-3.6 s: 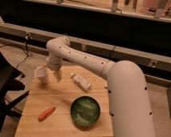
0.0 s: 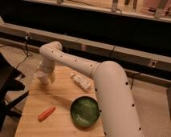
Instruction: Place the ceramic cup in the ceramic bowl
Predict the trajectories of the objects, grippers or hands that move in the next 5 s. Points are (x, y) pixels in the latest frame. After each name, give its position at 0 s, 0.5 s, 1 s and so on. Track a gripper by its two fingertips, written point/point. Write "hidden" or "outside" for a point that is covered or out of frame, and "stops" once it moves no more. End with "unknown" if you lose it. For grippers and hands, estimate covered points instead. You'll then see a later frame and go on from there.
white ceramic cup: (42, 75) (42, 75) (42, 75) (42, 76) (41, 77) (45, 77) (45, 77) (49, 76) (52, 77) (55, 79) (59, 80)
robot's right gripper: (52, 83)/(37, 74) (51, 82)/(36, 73) (53, 82)/(39, 74) (53, 83)/(43, 77) (47, 80)/(45, 79) (50, 79)/(50, 78) (52, 79)/(51, 78) (55, 79)/(54, 79) (60, 80)/(59, 79) (62, 81)/(61, 81) (66, 83)/(65, 82)

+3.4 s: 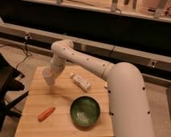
white ceramic cup: (49, 76) (52, 77) (54, 78) (58, 80) (61, 81) (65, 83) (68, 84) (70, 86) (73, 87) (74, 89) (76, 91)
robot's right gripper: (55, 79)/(54, 78) (59, 80)/(58, 79) (61, 81)/(60, 80) (66, 83)/(65, 82) (69, 84)/(68, 84) (73, 86)/(72, 85) (75, 88)/(74, 87) (78, 90)/(78, 89) (80, 91)/(79, 90) (81, 93)/(80, 92) (83, 95)/(82, 94)

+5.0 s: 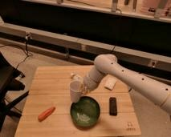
white ceramic cup: (76, 91) (77, 93) (78, 95) (79, 96) (80, 97) (81, 97) (81, 98) (82, 98) (83, 98) (84, 98) (84, 99)
robot's right gripper: (83, 95)/(82, 94) (84, 97)/(83, 96) (85, 99)/(84, 98) (86, 100)/(85, 99) (86, 101)/(86, 100) (87, 101)/(86, 100) (88, 102)/(87, 101) (89, 102)/(88, 101) (89, 102)/(88, 101) (91, 104)/(87, 100) (92, 105)/(88, 100)

